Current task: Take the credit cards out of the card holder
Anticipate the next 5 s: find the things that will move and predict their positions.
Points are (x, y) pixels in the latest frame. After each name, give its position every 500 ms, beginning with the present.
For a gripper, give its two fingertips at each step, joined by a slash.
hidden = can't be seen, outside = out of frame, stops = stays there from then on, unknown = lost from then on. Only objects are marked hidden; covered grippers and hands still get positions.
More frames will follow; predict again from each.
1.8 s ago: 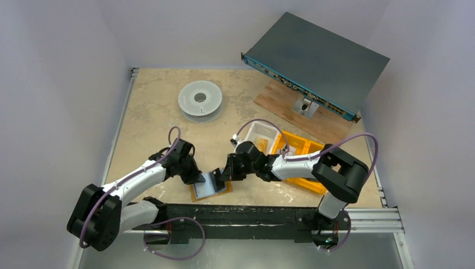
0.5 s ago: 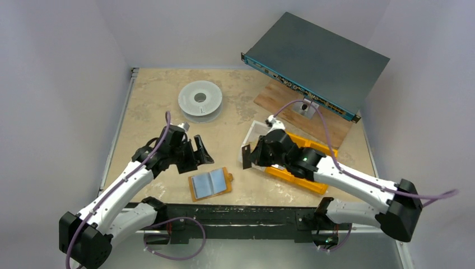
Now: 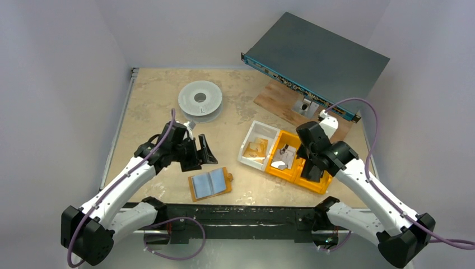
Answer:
robot's left gripper: (202, 167)/(216, 161) (203, 165)/(217, 161) (203, 165)/(217, 161) (195, 166)/(210, 160) (179, 165)/(195, 157) (174, 163)/(188, 151) (175, 165)/(187, 153) (179, 167)/(189, 157) (189, 179)/(198, 172) (192, 179)/(199, 174) (195, 183)/(201, 179)
robot's right gripper: (303, 149)/(303, 149) (314, 150)/(314, 150) (312, 149)/(317, 152) (281, 143)/(293, 147) (229, 173)/(240, 170) (203, 186)/(214, 180) (197, 188)/(208, 181) (203, 186)/(204, 185) stops

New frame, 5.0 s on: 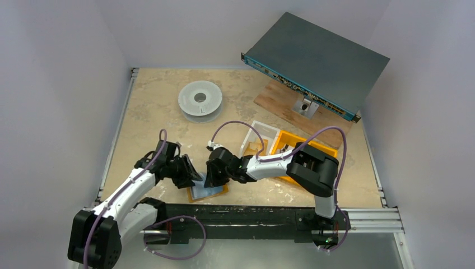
robot's left gripper: (195, 183)/(201, 180) (198, 182)/(198, 182) (196, 182)/(196, 182) (200, 176)/(200, 176) (210, 180)/(212, 179) (211, 181)/(220, 176) (202, 174)/(213, 168) (188, 176)/(194, 173) (187, 178)/(188, 178) (188, 179)/(188, 179) (193, 181)/(193, 181)
robot's right gripper: (206, 185)/(206, 185) (206, 185)/(206, 185) (208, 179)/(214, 178) (211, 173)/(219, 171) (216, 172)/(225, 170) (218, 172)/(227, 169) (213, 176)/(221, 174) (198, 186)/(204, 183) (199, 182)/(203, 181) stops

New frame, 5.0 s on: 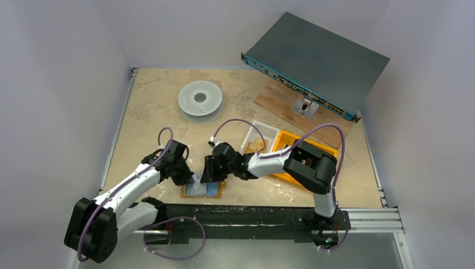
silver credit card: (196, 184) (201, 185) (203, 185) (205, 186) (206, 186) (206, 186) (207, 186) (212, 185) (218, 182) (223, 177) (232, 168)
robot's left gripper: (194, 181)/(194, 181) (196, 183)/(196, 183) (196, 184)/(196, 184) (196, 184)/(196, 184) (197, 184)/(197, 184) (197, 184)/(197, 184) (197, 184)/(197, 184) (199, 184)/(199, 184) (199, 183)/(199, 183) (195, 179)/(197, 178) (191, 170)/(206, 162)
robot's right gripper: (202, 181)/(205, 180) (207, 182)/(210, 181) (209, 184)/(210, 184) (212, 185)/(212, 185) (215, 183)/(216, 183) (211, 184)/(213, 184) (213, 184)/(213, 184) (218, 183)/(218, 183) (223, 180)/(223, 180) (225, 175)/(225, 175) (232, 166)/(232, 166)

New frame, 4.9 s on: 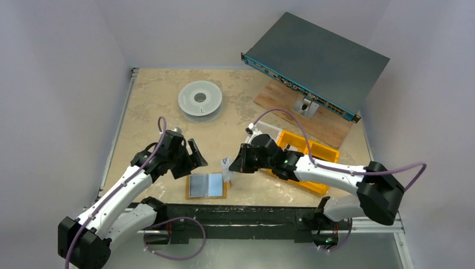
silver credit card: (227, 169) (273, 155) (284, 157) (284, 158) (284, 158) hidden (286, 155) stops
robot's left gripper: (191, 171)/(206, 163) (194, 170)/(210, 163) (197, 170)/(212, 163) (197, 170)/(212, 163) (196, 170)/(212, 164) (188, 177)/(201, 170) (176, 168)/(189, 157) (172, 166)/(184, 154) (178, 171)/(188, 161) (190, 180)/(198, 175) (194, 183)/(199, 180)
robot's right gripper: (230, 167)/(230, 167) (271, 154)/(271, 154) (291, 152)/(291, 152) (284, 144)/(285, 145) (283, 143)/(288, 146) (245, 169)/(253, 168) (201, 186)/(215, 179) (194, 188)/(208, 180) (204, 184)/(207, 183) (211, 183)/(212, 183) (211, 183)/(213, 183)

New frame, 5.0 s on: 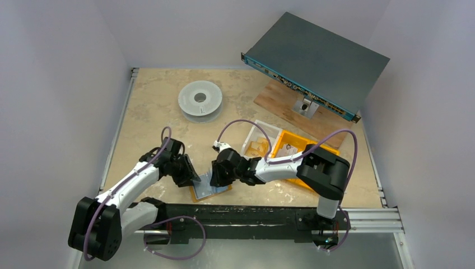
robot's left gripper: (194, 183)/(199, 180) (199, 182)/(203, 180) (201, 181)/(201, 181) (207, 177)/(207, 177) (210, 175)/(211, 174) (184, 166)/(192, 160) (182, 169)/(190, 163) (195, 178)/(201, 174) (199, 182)/(206, 178) (201, 180)/(209, 176) (205, 179)/(213, 175)
robot's right gripper: (211, 183)/(213, 183) (211, 183)/(213, 182) (209, 179)/(214, 178) (212, 174)/(218, 173) (213, 175)/(220, 173) (197, 186)/(207, 180) (200, 186)/(205, 183) (206, 184)/(208, 183) (208, 186)/(209, 185) (207, 185)/(210, 185) (208, 183)/(213, 183)

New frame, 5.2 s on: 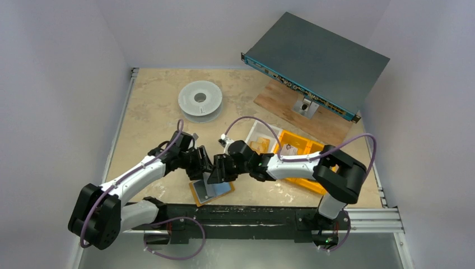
dark grey credit card: (202, 190) (203, 190) (203, 190) (204, 190) (204, 189) (205, 189) (206, 188) (208, 188) (209, 187) (211, 186) (214, 184)
robot's left gripper: (209, 177)/(216, 172) (219, 178)/(227, 174) (205, 168)/(214, 163) (193, 182)/(196, 180) (194, 185)/(194, 185) (195, 186)/(195, 186) (197, 184)/(197, 184) stops
robot's right gripper: (208, 181)/(214, 180) (219, 176)/(225, 175) (211, 186)/(217, 183) (207, 192)/(213, 190) (206, 190)/(211, 188) (205, 190)/(210, 189) (207, 190)/(211, 189) (212, 189)/(215, 189) (215, 189)/(215, 189) (218, 186)/(218, 186) (222, 183)/(222, 183)

